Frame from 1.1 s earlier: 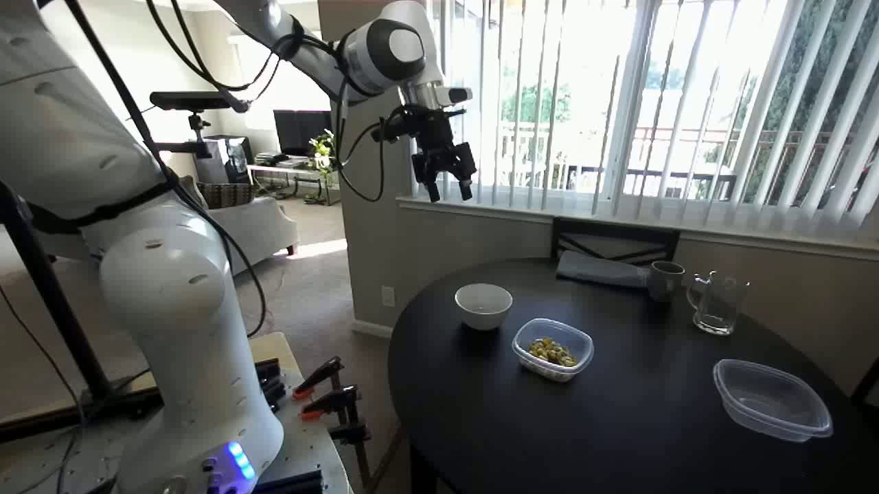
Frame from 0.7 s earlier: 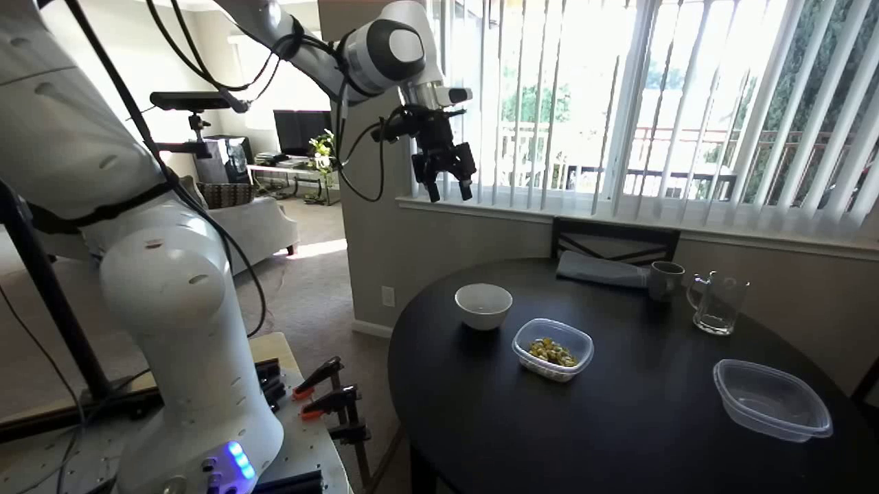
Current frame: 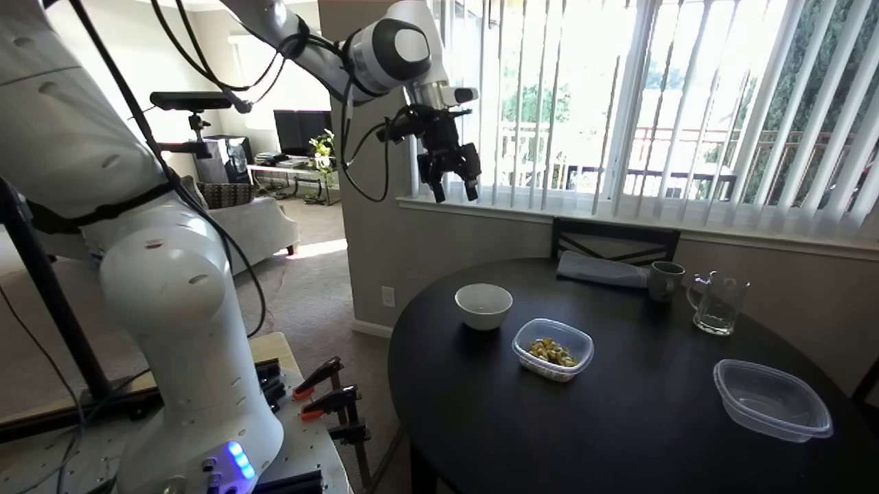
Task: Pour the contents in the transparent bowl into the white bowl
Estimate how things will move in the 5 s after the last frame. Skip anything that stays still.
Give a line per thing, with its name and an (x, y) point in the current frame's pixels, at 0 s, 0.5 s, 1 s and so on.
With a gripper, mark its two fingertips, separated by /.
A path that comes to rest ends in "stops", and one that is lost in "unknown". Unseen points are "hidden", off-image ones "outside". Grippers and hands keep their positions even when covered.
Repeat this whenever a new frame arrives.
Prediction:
gripper: (473, 200)/(444, 202) (528, 252)/(493, 249) (543, 292)/(505, 288) (556, 298)/(517, 294) (549, 309)/(512, 303) (549, 345)/(513, 336) (531, 348)/(497, 338) (524, 347)/(491, 339) stops

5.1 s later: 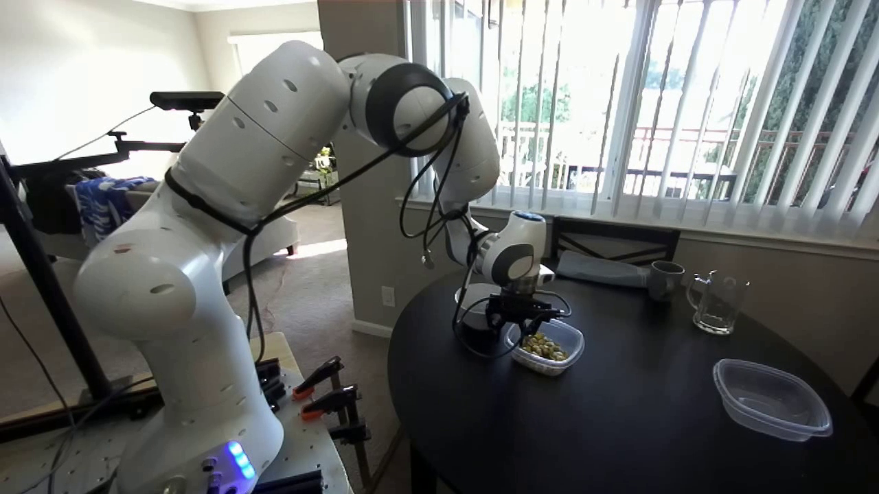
small transparent plastic bowl: (545, 346) (541, 338) (545, 338) (535, 316) (514, 291) (487, 270) (465, 253) (456, 243) (461, 238) (476, 238) (479, 243)
pile of gold-wrapped candies: (544, 350) (540, 340) (544, 340) (532, 317) (512, 292) (486, 271) (467, 254) (460, 245) (461, 241) (479, 249) (485, 285)
single gold-wrapped candy: (558, 355) (554, 346) (556, 349) (546, 328) (524, 301) (495, 280) (473, 263) (463, 256) (463, 254) (484, 268) (575, 318)
gripper: (520, 344)/(499, 340) (510, 337)/(505, 336) (514, 332)/(512, 332) (507, 309)/(504, 309) (485, 281)/(484, 281) (459, 259)/(457, 258) (444, 234)/(443, 233) (432, 219)/(431, 217) (447, 214)/(446, 213) (470, 211)/(469, 209) (476, 217)/(476, 215)

